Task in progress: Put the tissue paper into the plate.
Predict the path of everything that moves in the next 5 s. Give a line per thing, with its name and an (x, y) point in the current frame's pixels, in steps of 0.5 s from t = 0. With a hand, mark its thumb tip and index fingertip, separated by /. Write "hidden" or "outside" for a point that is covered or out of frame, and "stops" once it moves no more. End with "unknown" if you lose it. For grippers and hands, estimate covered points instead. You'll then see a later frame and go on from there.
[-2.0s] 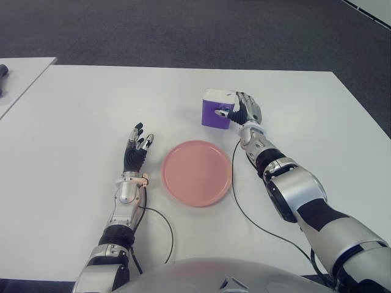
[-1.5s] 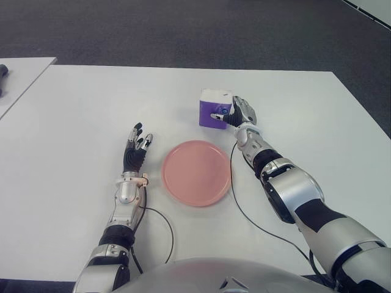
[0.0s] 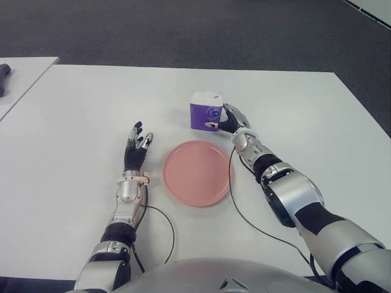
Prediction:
purple tissue pack: (206, 112) (206, 112) (206, 112) (202, 112) (199, 113) (199, 113) (198, 113) (194, 115) (186, 117) (188, 119) (193, 119)
right robot hand: (205, 124)/(224, 105) (205, 124)/(223, 107) (204, 124)/(222, 109) (200, 124)/(218, 110) (198, 124)/(215, 110) (197, 123)/(215, 110) (197, 123)/(214, 110) (194, 125)/(210, 112) (189, 129)/(205, 117) (187, 133)/(204, 119) (187, 134)/(206, 121)

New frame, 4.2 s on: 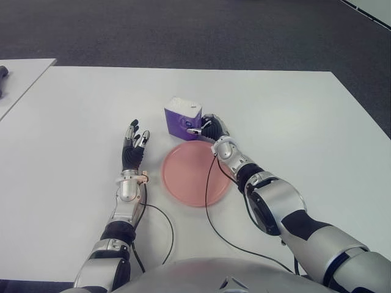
purple tissue pack: (183, 118) (191, 120) (194, 119) (195, 118) (196, 117) (197, 114) (197, 110) (197, 109) (197, 109) (194, 109) (191, 108)
right robot hand: (187, 131)/(202, 118) (186, 134)/(205, 120) (188, 134)/(208, 121) (191, 132)/(209, 122) (193, 130)/(211, 123) (197, 115)/(215, 110) (200, 97)/(219, 93) (211, 80)/(230, 78) (219, 76)/(239, 73) (204, 93)/(220, 84) (188, 110)/(200, 96)

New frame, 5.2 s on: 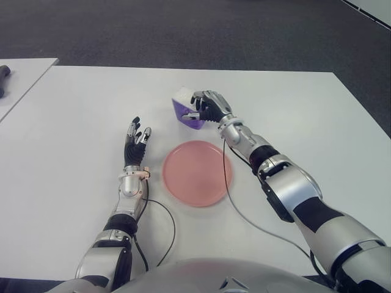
purple tissue pack: (190, 108) (178, 106) (166, 105) (164, 104) stops
left robot hand: (149, 128)/(134, 122) (149, 128)/(134, 122) (149, 128)/(134, 122) (150, 128)/(134, 122) (150, 127)/(135, 121) (151, 127)/(135, 121) (154, 127)/(138, 121) (156, 128)/(141, 121) (156, 129)/(142, 122) (156, 131)/(141, 123) (148, 126)/(134, 113)
right robot hand: (182, 117)/(192, 101) (170, 123)/(177, 100) (159, 129)/(162, 100) (158, 130)/(161, 100) (161, 130)/(164, 100) (187, 110)/(197, 80) (216, 113)/(234, 83) (222, 124)/(241, 93) (218, 122)/(238, 90) (217, 123)/(237, 91) (214, 123)/(234, 91)

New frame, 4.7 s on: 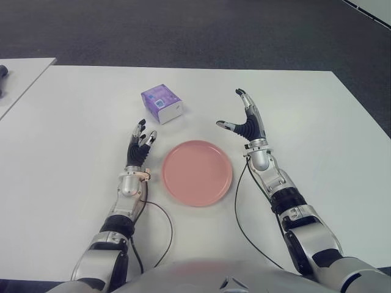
left robot hand: (155, 131)/(141, 123) (144, 122)/(130, 107) (148, 122)/(134, 107) (151, 123)/(137, 109) (154, 123)/(140, 109) (156, 118)/(142, 103) (155, 110)/(141, 93) (155, 104)/(138, 84) (154, 98)/(135, 75) (149, 97)/(136, 69) (145, 112)/(143, 82)
right robot hand: (216, 123)/(236, 91) (212, 123)/(232, 90) (213, 122)/(232, 90) (211, 121)/(231, 89) (211, 121)/(231, 89) (211, 121)/(231, 89) (211, 121)/(231, 89) (209, 121)/(230, 89) (208, 121)/(228, 89) stops

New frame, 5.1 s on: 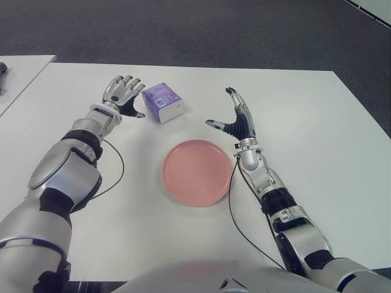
left robot hand: (145, 116)/(144, 85) (140, 126)/(145, 98) (142, 128)/(150, 102) (155, 116)/(163, 86) (162, 109)/(167, 76) (166, 105)/(166, 70) (161, 118)/(160, 86) (159, 123)/(160, 94) (159, 128)/(158, 100) (159, 132)/(157, 104) (163, 135)/(161, 107)
right robot hand: (206, 122)/(227, 90) (203, 123)/(223, 90) (202, 123)/(223, 90) (202, 123)/(223, 91) (211, 124)/(227, 102) (226, 125)/(236, 119) (229, 125)/(238, 123) stops

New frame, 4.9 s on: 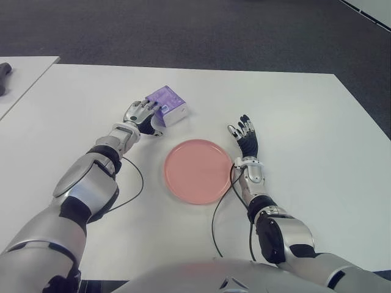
purple tissue pack: (167, 106) (171, 109) (178, 118) (173, 129) (159, 139) (158, 139) (158, 139) (163, 136) (170, 131) stops
pink plate: (198, 172) (198, 172) (198, 173) (200, 177) (203, 183) stops
left robot hand: (162, 134)/(161, 106) (166, 137)/(164, 110) (164, 147)/(169, 121) (154, 166)/(163, 139) (137, 183)/(153, 159) (132, 182)/(152, 162) (129, 180)/(150, 161) (124, 169)/(147, 149) (116, 157)/(142, 134) (99, 159)/(126, 133) (81, 161)/(111, 131)

